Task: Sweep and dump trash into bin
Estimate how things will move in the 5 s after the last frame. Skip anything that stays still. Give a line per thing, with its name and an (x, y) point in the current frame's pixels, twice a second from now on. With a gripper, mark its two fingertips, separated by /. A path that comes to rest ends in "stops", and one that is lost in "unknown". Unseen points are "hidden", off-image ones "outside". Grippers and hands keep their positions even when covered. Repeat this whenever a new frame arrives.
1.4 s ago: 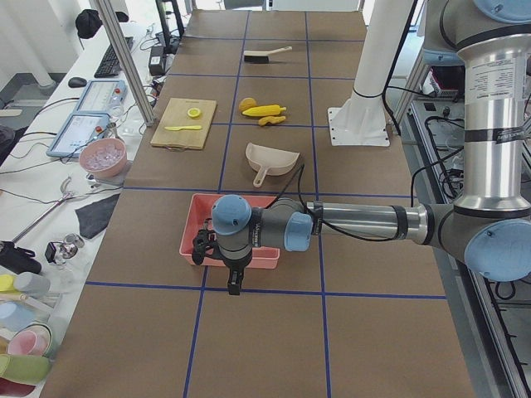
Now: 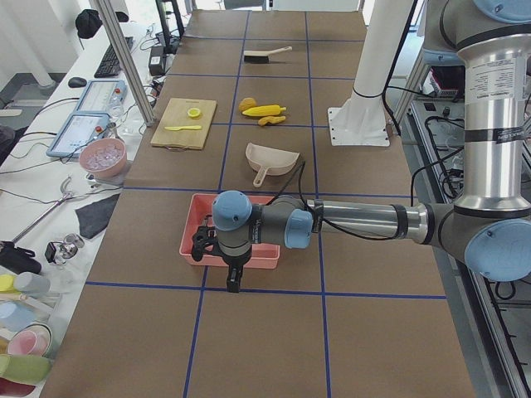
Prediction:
hand brush with black bristles: (264, 56) (264, 56) (264, 56) (264, 56) (264, 56) (264, 56) (264, 55) (263, 54) (258, 52) (253, 51) (254, 52)
robot's left gripper: (236, 286)/(242, 257) (232, 275)/(239, 246) (231, 254)/(239, 227) (218, 219)/(229, 195) (213, 184)/(231, 166) (225, 164)/(248, 155) (235, 158)/(259, 157) (243, 165)/(265, 166) (250, 169)/(272, 170) (253, 175)/(274, 175) (253, 179)/(274, 179)
robot's right gripper: (271, 9)/(271, 3) (271, 13)/(271, 7) (270, 25)/(270, 19) (270, 42)/(271, 36) (276, 53)/(278, 46) (280, 56)/(282, 48) (282, 56)/(282, 53) (281, 56)/(282, 53) (277, 53)/(277, 51) (272, 51)/(272, 49) (270, 45)/(270, 44)

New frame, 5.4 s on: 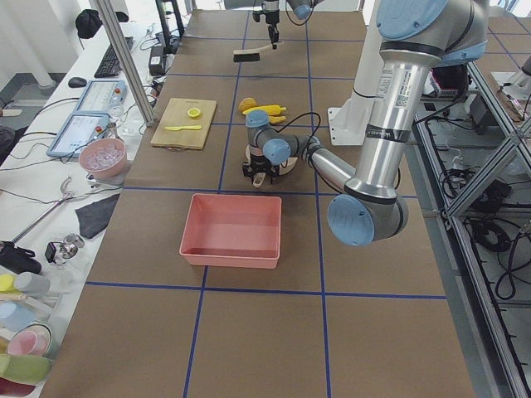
beige dustpan: (270, 162) (265, 157) (260, 147) (258, 139) (259, 138) stops
hand brush with black bristles: (254, 53) (247, 53) (245, 54) (247, 58) (249, 66) (252, 74) (258, 82) (264, 89) (267, 93) (269, 97) (270, 101)
orange-brown toy potato: (247, 104) (247, 104) hidden hidden hidden (247, 105) (246, 106) (245, 107) (245, 110) (244, 114) (242, 116)
robot's left gripper: (254, 182)/(271, 183) (260, 181)/(267, 182) (260, 172)/(267, 172) (254, 157)/(261, 156) (255, 155)/(262, 154) (259, 154)/(266, 153) stops
robot's right gripper: (274, 51)/(273, 49) (267, 51)/(267, 51) (266, 52)/(266, 51) (271, 52)/(271, 52) (271, 57)/(271, 57) (271, 69)/(272, 69) (279, 78)/(280, 78) (285, 86)/(285, 86) (287, 90)/(287, 90) (289, 95)/(289, 95) (292, 102)/(292, 102)

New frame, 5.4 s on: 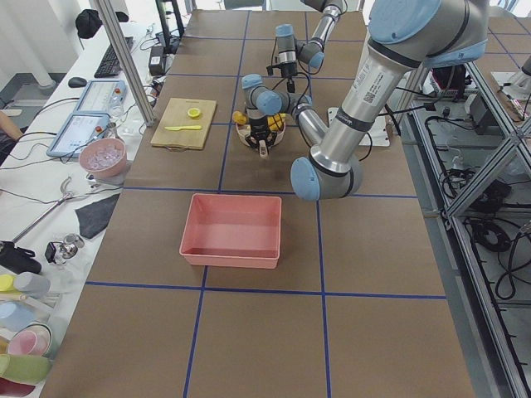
hand brush with black bristles: (270, 104) (270, 100) (262, 95) (252, 90) (243, 87) (242, 89) (244, 94) (247, 99) (248, 103) (249, 106) (250, 109)
robot's right gripper: (292, 106)/(292, 106) (292, 101)/(292, 100) (280, 87)/(280, 87) (269, 86)/(270, 85) (264, 84)/(264, 83) (263, 86)/(263, 86) (268, 91)/(268, 91) (271, 96)/(270, 96) (268, 99)/(267, 99) (269, 104)/(268, 103) (271, 105)/(270, 105)

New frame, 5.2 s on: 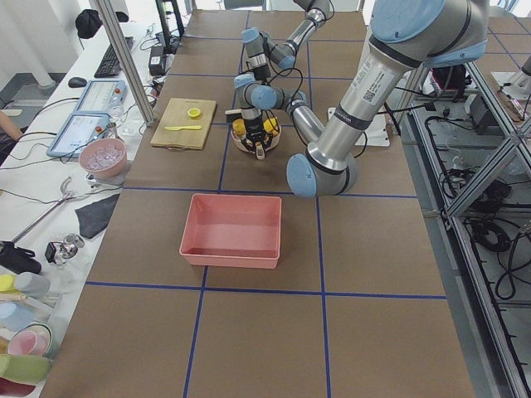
beige dustpan: (256, 138) (255, 137) (253, 136) (251, 134) (248, 130) (242, 127) (220, 124) (200, 126) (193, 143) (193, 163) (210, 193)
hand brush with black bristles: (250, 110) (249, 108) (247, 105) (243, 96) (232, 74) (224, 54) (244, 59) (261, 63) stops
yellow corn cob: (260, 124) (258, 124) (257, 124) (254, 124) (251, 121) (245, 119) (223, 119) (205, 122) (200, 140) (201, 160) (218, 186)
orange-brown toy potato: (240, 127) (239, 128) (238, 129) (236, 128) (233, 123) (228, 119) (208, 119) (192, 122) (185, 141) (185, 163) (202, 192)
toy ginger root: (265, 131) (264, 131) (263, 130) (261, 130) (259, 127) (256, 125) hidden hidden hidden hidden hidden
robot's left gripper: (258, 158)/(265, 157) (258, 158)/(265, 156) (256, 157)/(263, 155) (253, 156)/(260, 155) (250, 153)/(257, 152) (244, 149)/(251, 149) (231, 145)/(238, 144) (211, 150)/(219, 148) (205, 168)/(213, 165) (215, 196)/(224, 192) (234, 228)/(243, 223)
robot's right gripper: (271, 106)/(270, 105) (273, 109)/(272, 108) (273, 108)/(272, 107) (265, 92)/(265, 92) (245, 67)/(246, 67) (244, 56)/(245, 55) (269, 61)/(270, 59) (280, 63)/(281, 61) (278, 63)/(277, 60) (267, 56)/(268, 49) (252, 37)/(253, 29)

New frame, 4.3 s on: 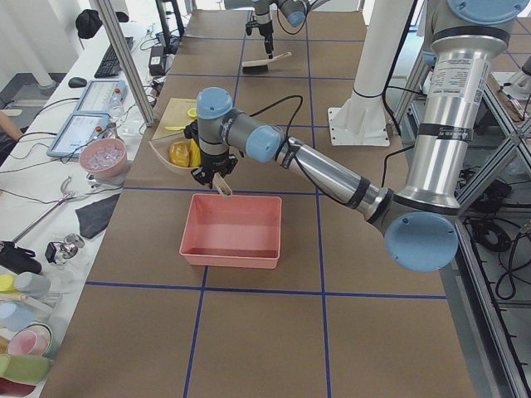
beige dustpan: (187, 154) (204, 184) (219, 209) (228, 225) (232, 232) (238, 236) (244, 234) (247, 231) (249, 229) (255, 227) (261, 228)
yellow corn cob: (196, 152) (213, 178) (227, 203) (237, 220) (240, 228) (245, 232) (248, 229) (243, 223) (238, 218) (235, 217) (234, 221)
orange-brown toy potato: (180, 153) (197, 183) (211, 209) (220, 226) (224, 232) (230, 236) (232, 234) (226, 228) (220, 221) (215, 218) (212, 217)
robot's left gripper: (211, 187)/(219, 183) (228, 218)/(237, 213) (246, 247)/(255, 243) (253, 263)/(262, 259) (259, 273)/(268, 268) (262, 270)/(271, 266) (264, 267)/(273, 262) (260, 263)/(269, 258) (262, 254)/(271, 250) (267, 248)/(276, 243) (270, 248)/(279, 243)
robot's right gripper: (271, 60)/(271, 53) (257, 44)/(258, 36) (251, 24)/(251, 16) (260, 9)/(259, 1) (265, 9)/(264, 1) (263, 8)/outside (261, 9)/(259, 1) (261, 9)/(258, 2) (265, 10)/(262, 4) (266, 11)/(264, 5) (268, 12)/(266, 6)

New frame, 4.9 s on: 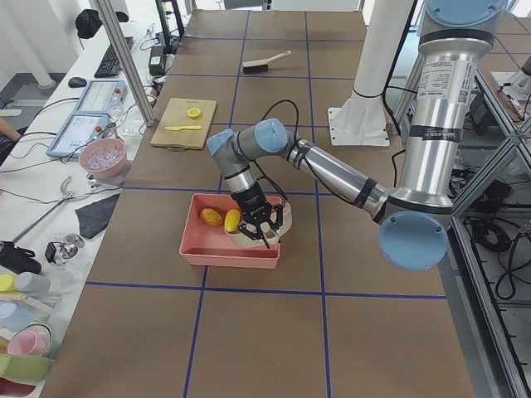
beige dustpan: (260, 226) (264, 234) (268, 242) (272, 250) (249, 244) (226, 237) (202, 210) (193, 184) (199, 159) (210, 141) (229, 140)
yellow corn cob: (234, 220) (235, 224) (237, 228) (238, 232) stops
robot's left gripper: (270, 248)/(279, 243) (272, 251)/(281, 247) (276, 260)/(286, 255) (279, 275)/(290, 270) (274, 277)/(286, 271) (252, 250)/(263, 243) (237, 220)/(246, 213) (226, 192)/(233, 185) (231, 166)/(238, 160) (243, 154)/(250, 149) (262, 148)/(269, 144)

